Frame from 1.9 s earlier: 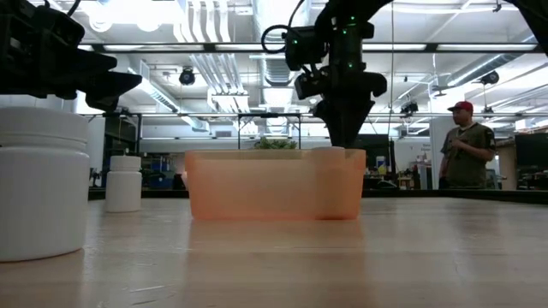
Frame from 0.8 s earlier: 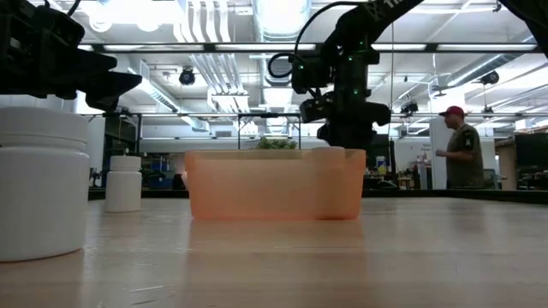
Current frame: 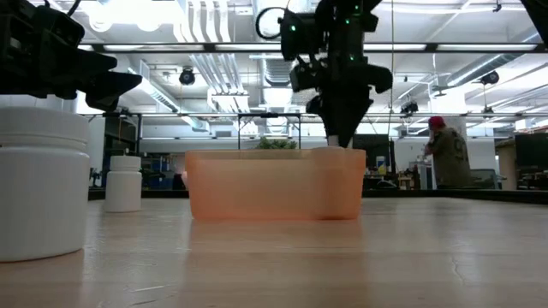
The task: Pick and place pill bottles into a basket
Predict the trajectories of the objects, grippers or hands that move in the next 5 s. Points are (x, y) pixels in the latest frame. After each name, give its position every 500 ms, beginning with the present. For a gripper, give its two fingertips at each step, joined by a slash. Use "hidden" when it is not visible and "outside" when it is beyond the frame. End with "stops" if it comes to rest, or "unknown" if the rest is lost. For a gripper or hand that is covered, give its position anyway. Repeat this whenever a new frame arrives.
white pill bottle: (337, 160) (310, 117) (296, 104) (285, 115) (278, 129) (278, 153) (284, 177) (285, 176) (287, 181) stops
robot's right gripper: (342, 148)/(334, 150) (315, 105)/(307, 108) (305, 87)/(295, 91) (291, 105)/(281, 107) (285, 109)/(276, 111) (283, 138)/(274, 139) (287, 160)/(278, 160) (294, 160)/(282, 161) (294, 160)/(281, 161) (279, 133)/(267, 136) (269, 110)/(258, 121)

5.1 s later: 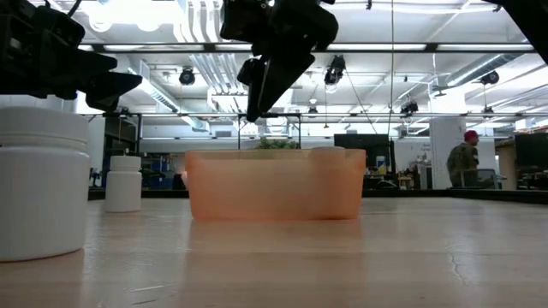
robot's left gripper: (138, 83)/(115, 71) (138, 83)/(115, 71) (138, 82)/(116, 70) (138, 82)/(116, 70) (138, 82)/(116, 70) (138, 81)/(116, 69) (138, 81)/(116, 69) (138, 81)/(116, 70) (138, 82)/(116, 70) (139, 77)/(116, 65) (140, 54)/(118, 36)
robot's right gripper: (265, 110)/(254, 120) (221, 95)/(218, 108) (251, 62)/(249, 75) (319, 22)/(313, 37) (372, 7)/(360, 23) (414, 4)/(399, 20) (435, 7)/(417, 23) (431, 50)/(417, 59) (433, 103)/(419, 103) stops

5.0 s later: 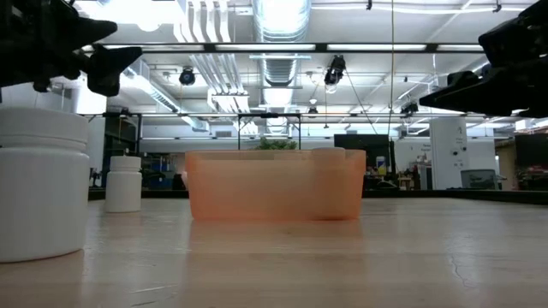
robot's left gripper: (140, 54)/(118, 36) (129, 12)/outside outside outside (1, 31)/outside outside outside outside outside outside outside

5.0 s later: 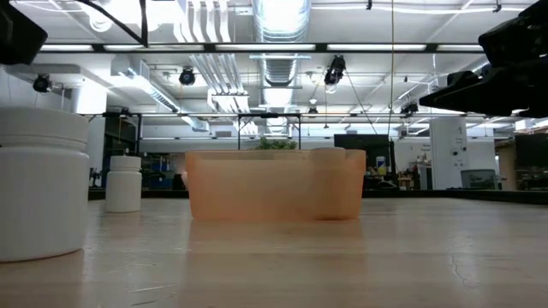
white pill bottle: hidden hidden hidden (45, 113) (155, 103) (256, 106) (271, 130) (282, 127) (279, 153) (278, 175) (280, 180)
robot's left gripper: outside outside outside (61, 88)/(72, 78) (158, 84)/(166, 75) (252, 98)/(258, 90) (267, 116)/(273, 110) (276, 115)/(283, 109) (272, 140)/(279, 136) (275, 159)/(282, 155) (276, 161)/(287, 155)

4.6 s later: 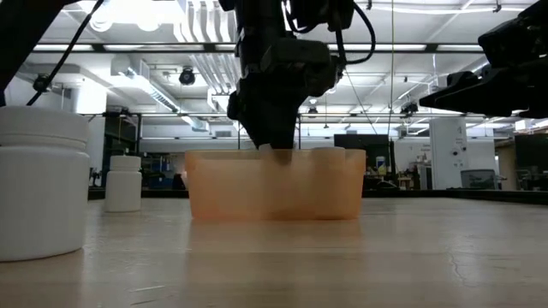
white pill bottle: (36, 184) (36, 184) (36, 184) (36, 184) (36, 184) (36, 184) (36, 184) (36, 184) (37, 183) (42, 181) (101, 155)
robot's left gripper: (273, 161)/(280, 157) (275, 161)/(287, 155) (278, 134)/(291, 123) (274, 87)/(271, 64) (223, 45)/(179, 3) (171, 121)/(109, 99) (131, 123)/(42, 93) (117, 121)/(31, 96) (99, 143)/(19, 128) (88, 138)/(40, 127) (124, 117)/(91, 105)

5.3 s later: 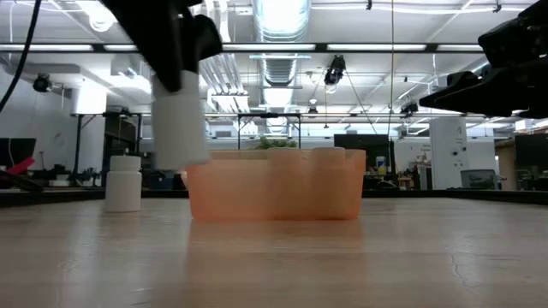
white pill bottle: (179, 121) (230, 82) (239, 113) (241, 141) (239, 167) (239, 181) stops
robot's left gripper: (190, 95)/(175, 84) (233, 63)/(227, 52) (248, 83)/(247, 76) (242, 133)/(240, 130) (243, 145)/(242, 143) (251, 143)/(250, 139) (233, 112)/(232, 103) (185, 114)/(189, 111) (143, 124)/(151, 124) (134, 123)/(149, 119) (125, 145)/(140, 143)

